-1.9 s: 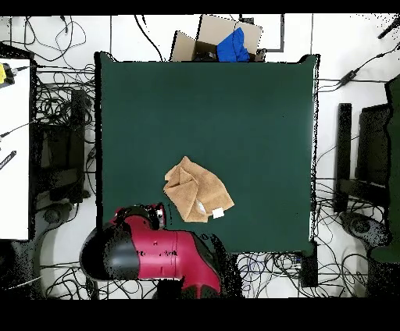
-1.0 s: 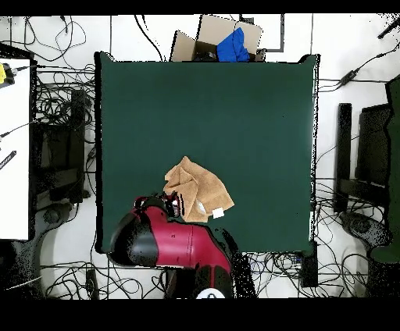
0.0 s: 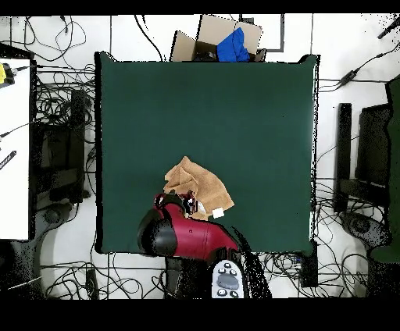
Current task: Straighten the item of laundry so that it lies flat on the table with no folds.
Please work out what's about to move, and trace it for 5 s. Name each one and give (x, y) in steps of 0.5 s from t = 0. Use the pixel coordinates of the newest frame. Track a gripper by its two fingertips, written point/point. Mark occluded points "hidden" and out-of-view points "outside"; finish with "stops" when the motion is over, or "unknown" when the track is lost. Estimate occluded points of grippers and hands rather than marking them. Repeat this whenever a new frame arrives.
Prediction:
gripper: (175, 192)/(188, 192) (175, 197)/(187, 196) (172, 199)/(184, 199) (172, 201)/(183, 200) (175, 199)/(186, 198) (180, 194)/(191, 194) (185, 189)/(197, 189) (185, 188)/(196, 188) (184, 188)/(196, 188) (191, 187)/(191, 187) (191, 185)/(191, 185)

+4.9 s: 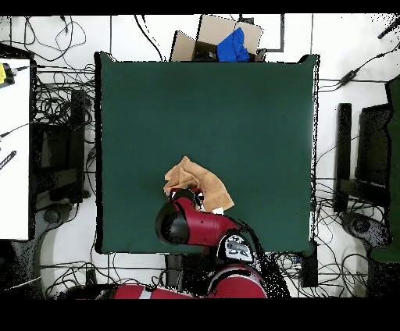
gripper: (191, 186)/(191, 186) (192, 182)/(192, 182) (187, 181)/(199, 181) (186, 181)/(198, 181) (185, 183)/(196, 183) (189, 186)/(200, 185) (193, 186)/(205, 186) (193, 187)/(204, 187) (191, 191)/(202, 191) stops

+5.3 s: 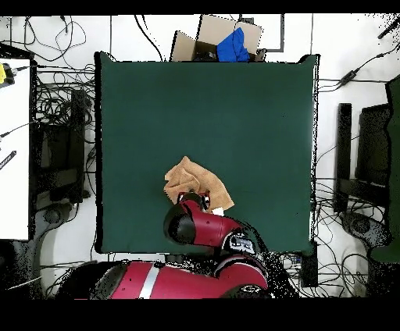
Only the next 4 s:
gripper: (193, 191)/(204, 191) (196, 189)/(200, 189) (196, 188)/(196, 188) (195, 186)/(195, 186) (194, 182)/(194, 182) (187, 181)/(197, 181) (184, 182)/(196, 181) (185, 183)/(197, 182) (188, 185)/(200, 184)

